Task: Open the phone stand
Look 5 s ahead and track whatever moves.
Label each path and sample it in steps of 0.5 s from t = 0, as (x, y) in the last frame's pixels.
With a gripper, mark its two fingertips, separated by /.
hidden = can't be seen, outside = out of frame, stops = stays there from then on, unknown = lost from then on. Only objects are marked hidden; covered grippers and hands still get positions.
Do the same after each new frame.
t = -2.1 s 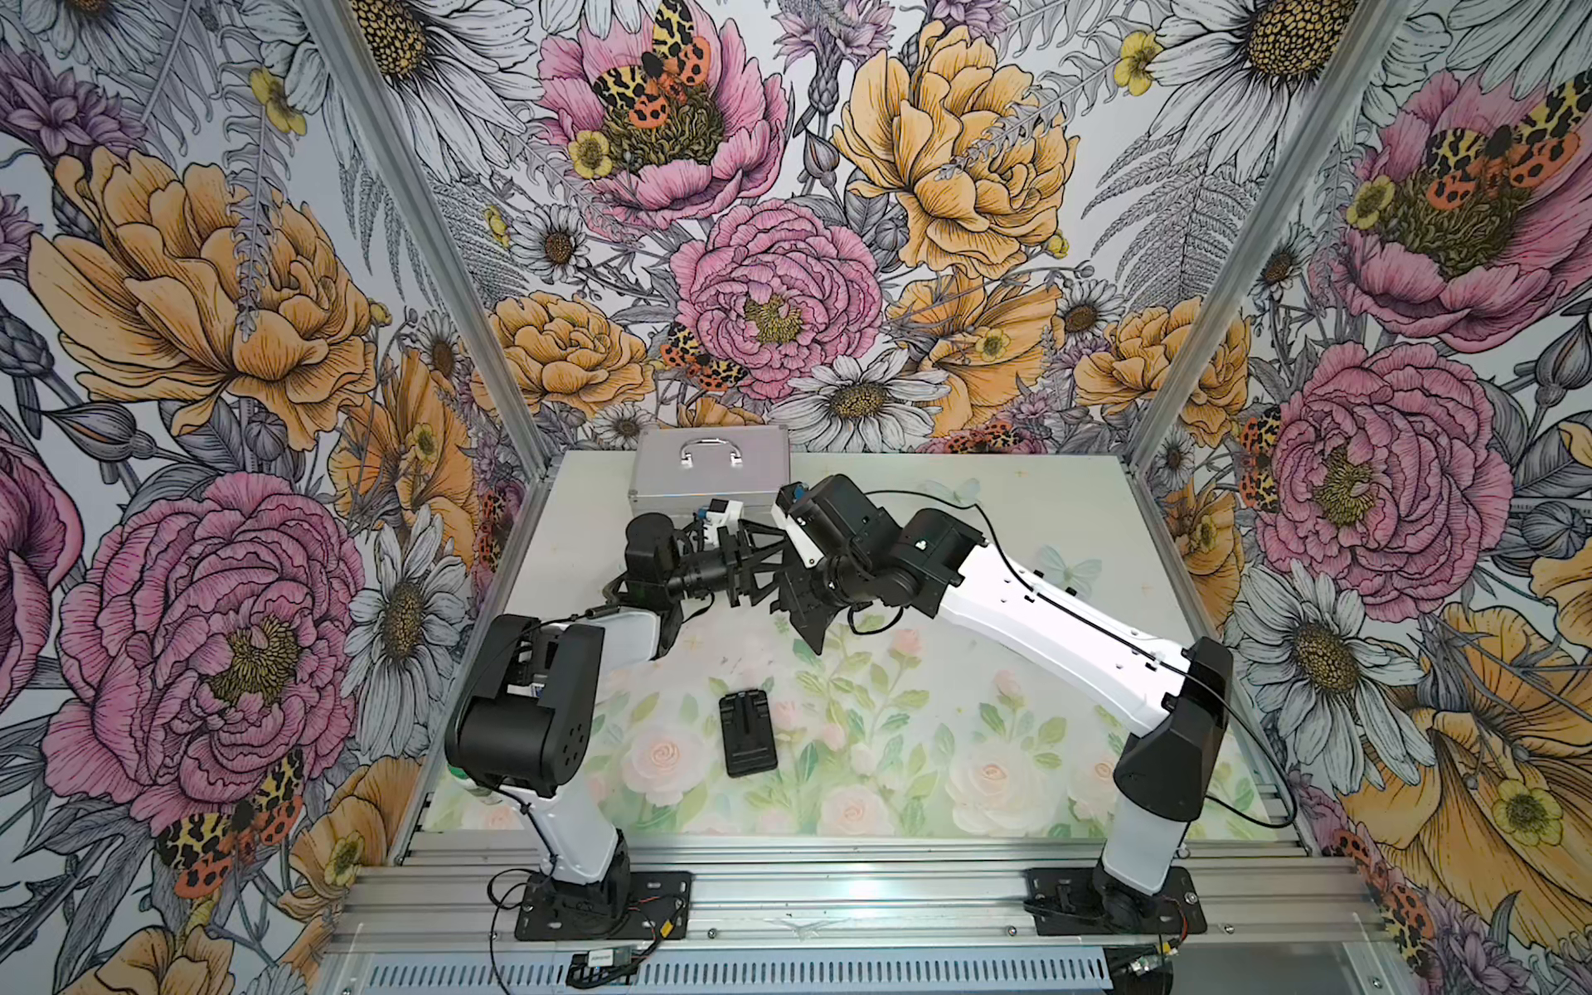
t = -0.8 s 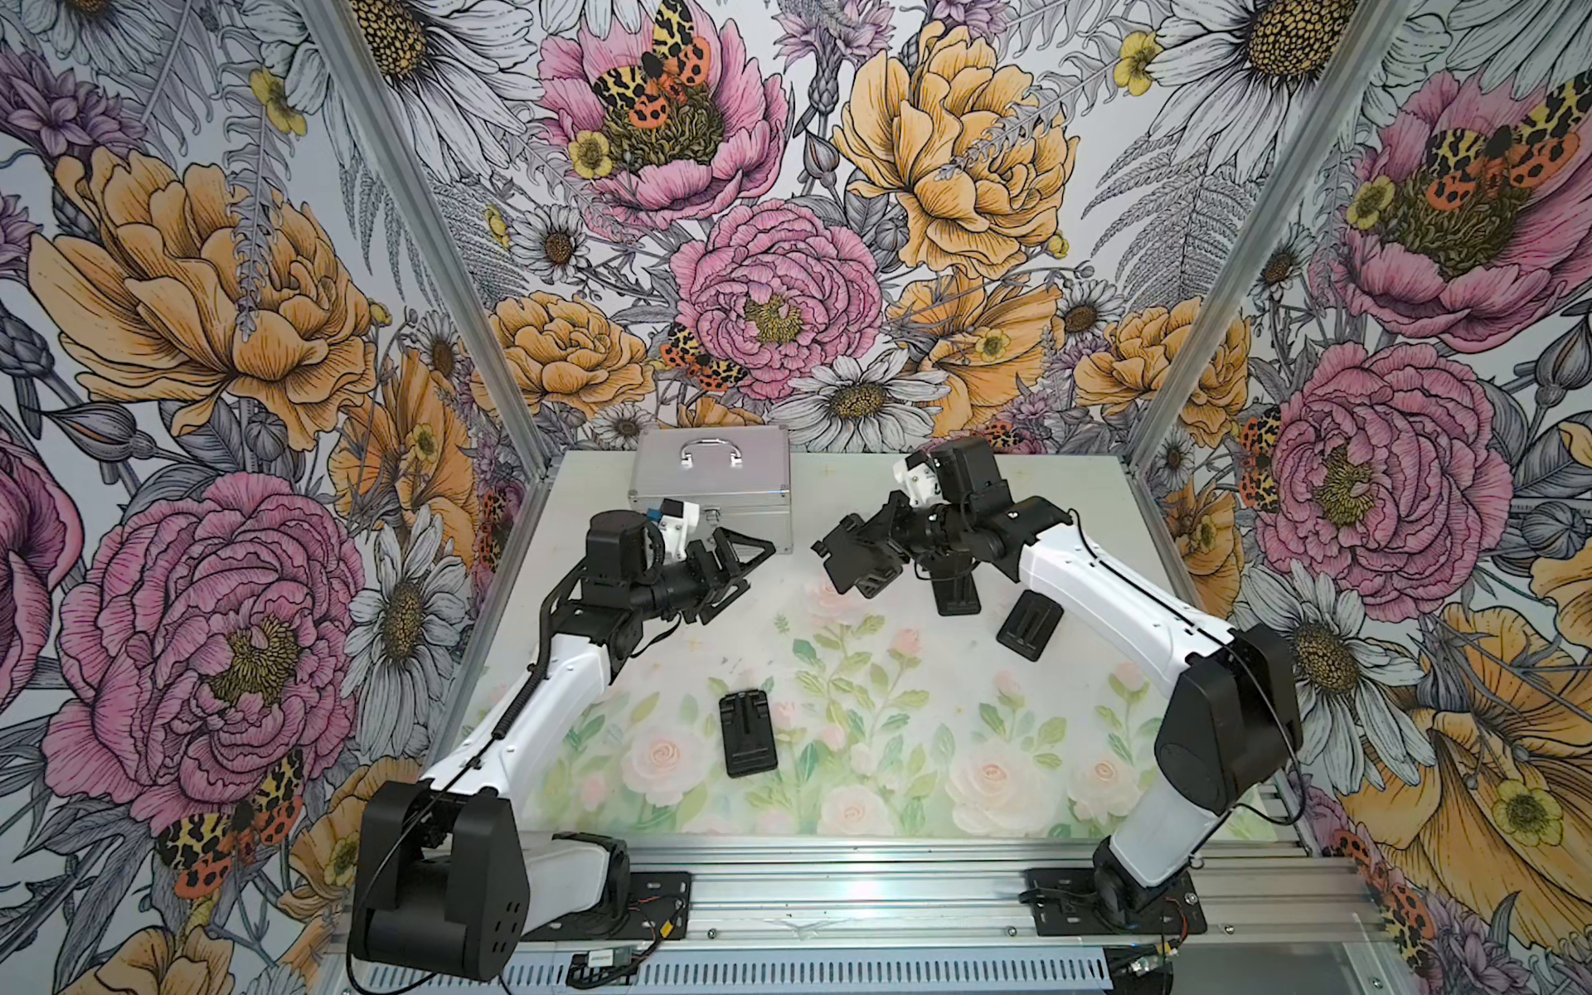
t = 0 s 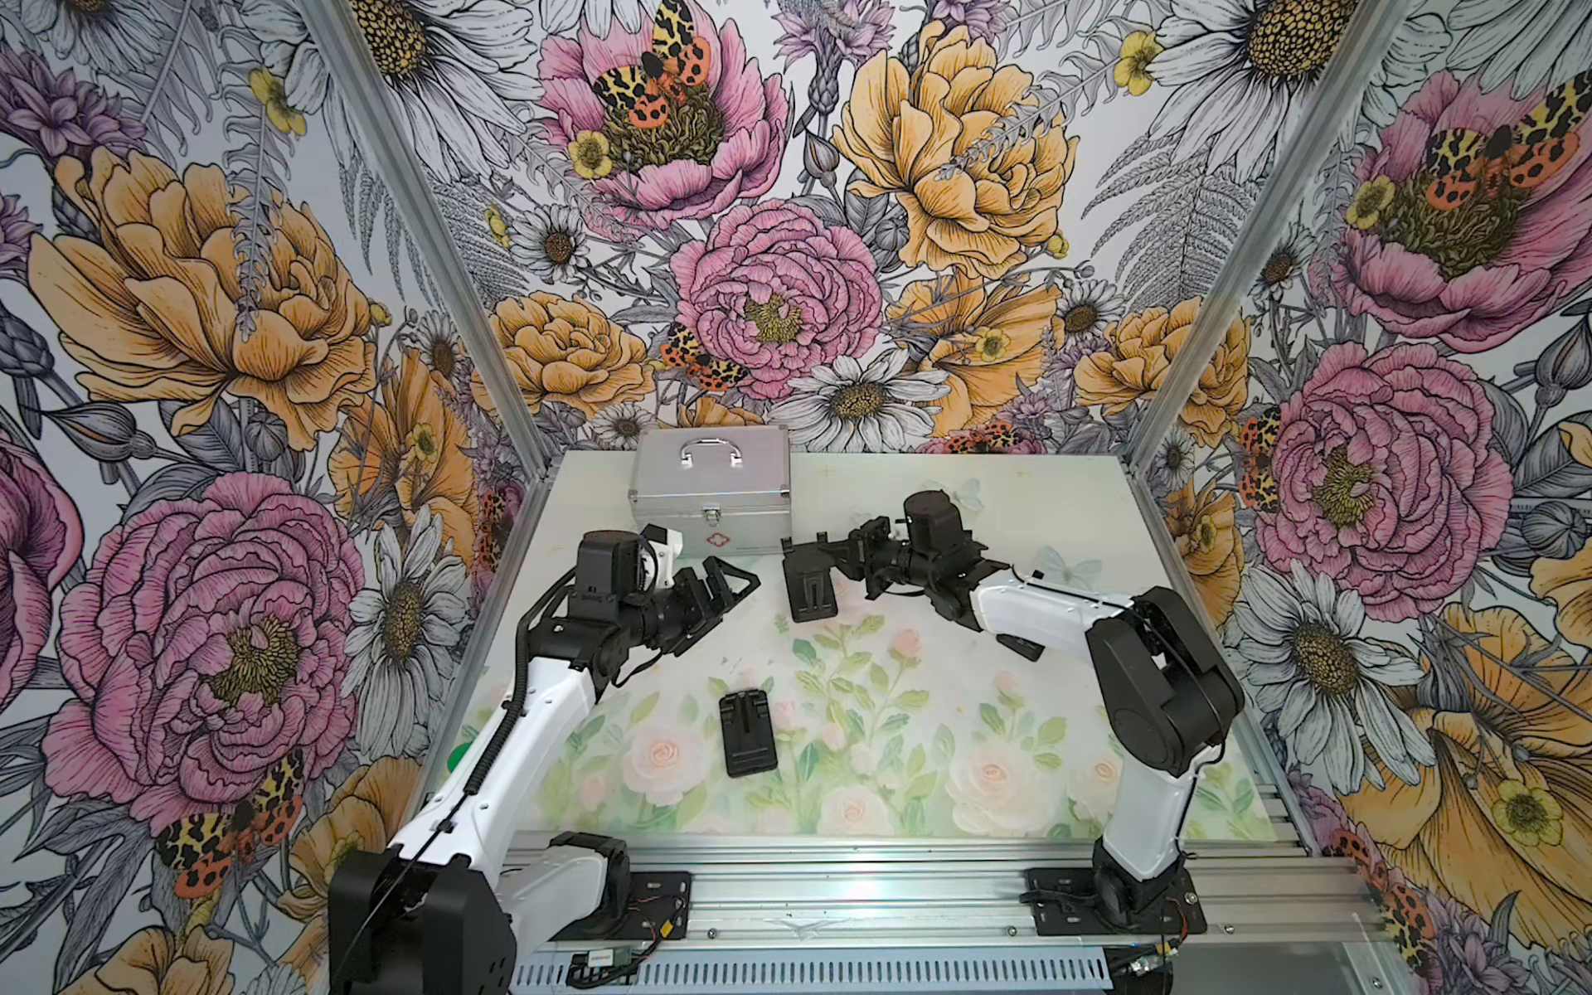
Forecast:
black folding phone stand: (808, 580) (796, 609) stops
robot's left gripper: (720, 616)/(757, 581) (717, 616)/(754, 581) (715, 621)/(752, 585) (715, 621)/(751, 585) (705, 624)/(743, 587) (656, 668)/(700, 632) (633, 752)/(679, 711) (628, 782)/(674, 738) (629, 792)/(672, 746) stops
robot's right gripper: (819, 548)/(820, 550) (806, 576)/(806, 578) (803, 577)/(804, 582) (803, 561)/(811, 607) (821, 571)/(847, 622) (763, 666)/(818, 675) (745, 713)/(779, 706) (733, 733)/(762, 721) stops

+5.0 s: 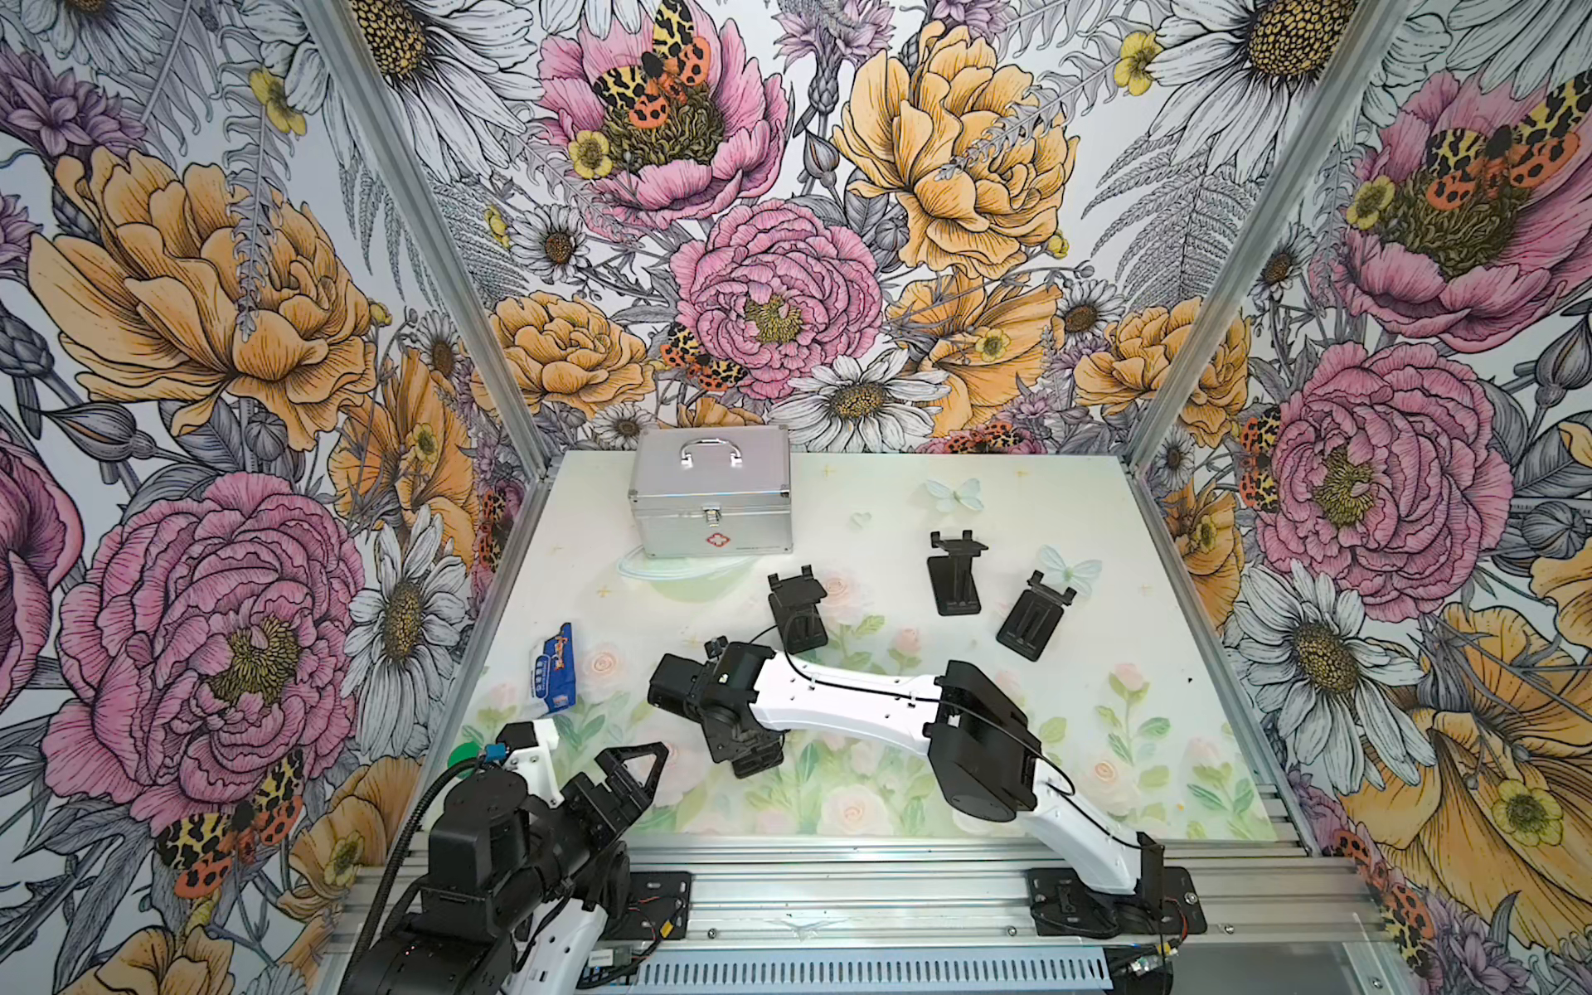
black folding phone stand: (749, 734) (783, 651) (802, 559) (871, 535) (856, 530) (846, 530) (836, 534) (825, 535) stops
robot's left gripper: (622, 794)/(664, 748) (644, 711)/(689, 663) (693, 586)/(740, 549) (770, 560)/(796, 523) (818, 570)/(825, 531) (821, 567)/(823, 526) (821, 567)/(823, 527) (820, 573)/(823, 532) (817, 574)/(819, 534) (810, 573)/(812, 540) (798, 574)/(799, 541)
robot's right gripper: (744, 732)/(760, 725) (774, 645)/(791, 642) (802, 557)/(819, 560) (873, 534)/(882, 545) (863, 529)/(864, 542) (853, 529)/(853, 542) (840, 536)/(841, 548) (829, 537)/(830, 549) (825, 534)/(825, 547) (825, 537)/(826, 549) (835, 545)/(836, 557)

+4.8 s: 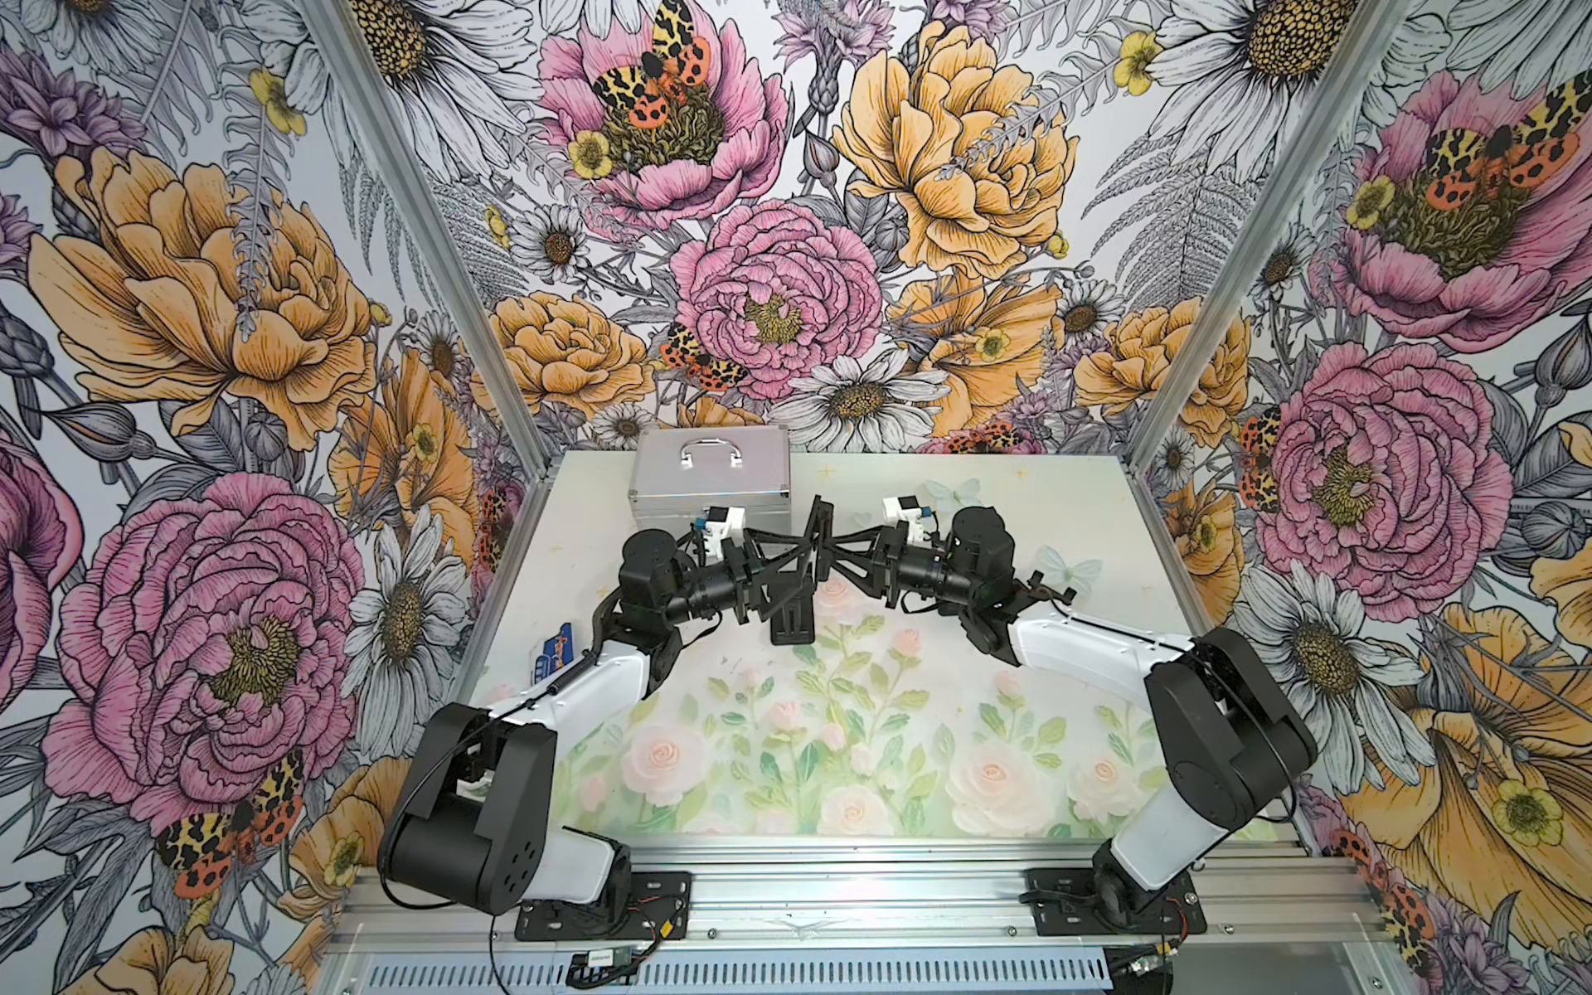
black folding phone stand: (816, 540) (814, 545) (815, 546) (812, 544) (819, 563) (827, 577) (836, 577) (838, 575) (838, 567) (834, 575) (826, 574)
robot's right gripper: (827, 542)/(828, 554) (847, 547)/(848, 559) (849, 549)/(850, 564) (863, 510)/(881, 545) (853, 541)/(892, 549) (850, 558)/(879, 558) (845, 565)/(860, 564) (851, 561)/(853, 561) (849, 557)/(851, 557) (839, 566)/(841, 566) (816, 570)/(818, 570)

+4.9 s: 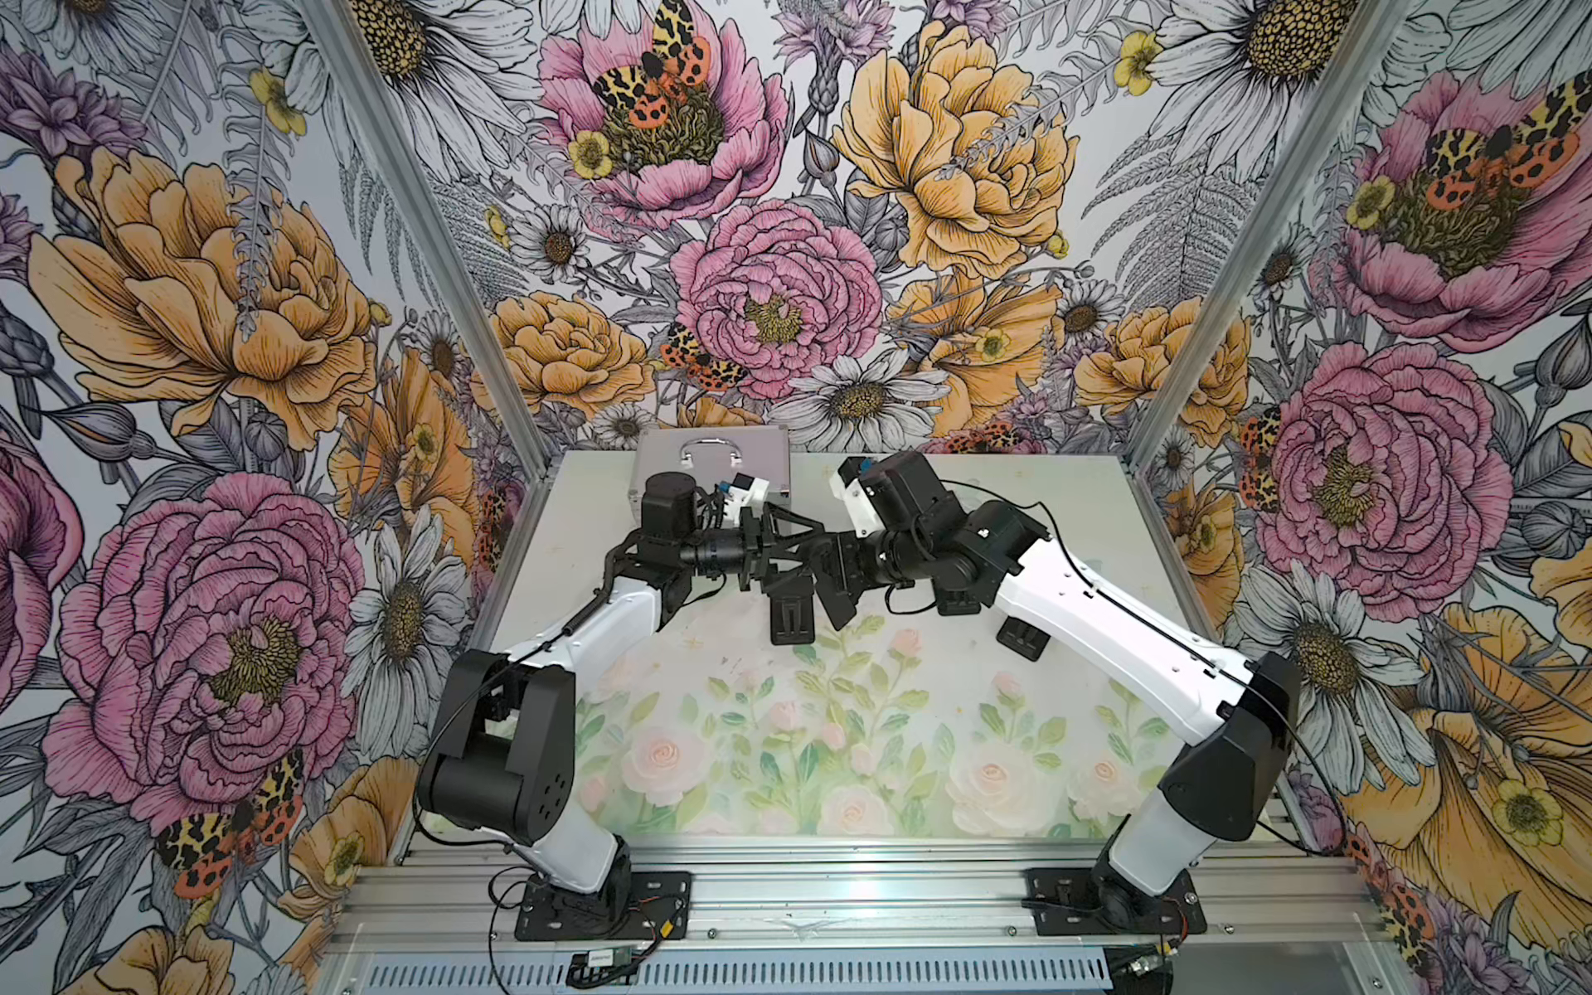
black folding phone stand: (828, 575) (818, 572) (832, 559) (865, 583) (889, 628) (916, 674) (918, 695) stops
robot's left gripper: (812, 560)/(821, 529) (810, 559)/(819, 528) (774, 535)/(787, 495) (737, 531)/(762, 496) (725, 581)/(755, 545) (730, 585)/(760, 550) (732, 588)/(764, 553) (734, 589)/(765, 554) (734, 588)/(768, 554) (687, 559)/(749, 543) (590, 598)/(655, 579)
robot's right gripper: (822, 567)/(825, 567) (813, 570)/(815, 569) (825, 541)/(828, 541) (879, 560)/(881, 561) (898, 606)/(898, 609) (933, 651)/(933, 653) (936, 669)/(936, 672) (954, 667)/(948, 691) (1020, 667)/(998, 727) (1039, 536)/(1093, 581) (1074, 609)/(1147, 631)

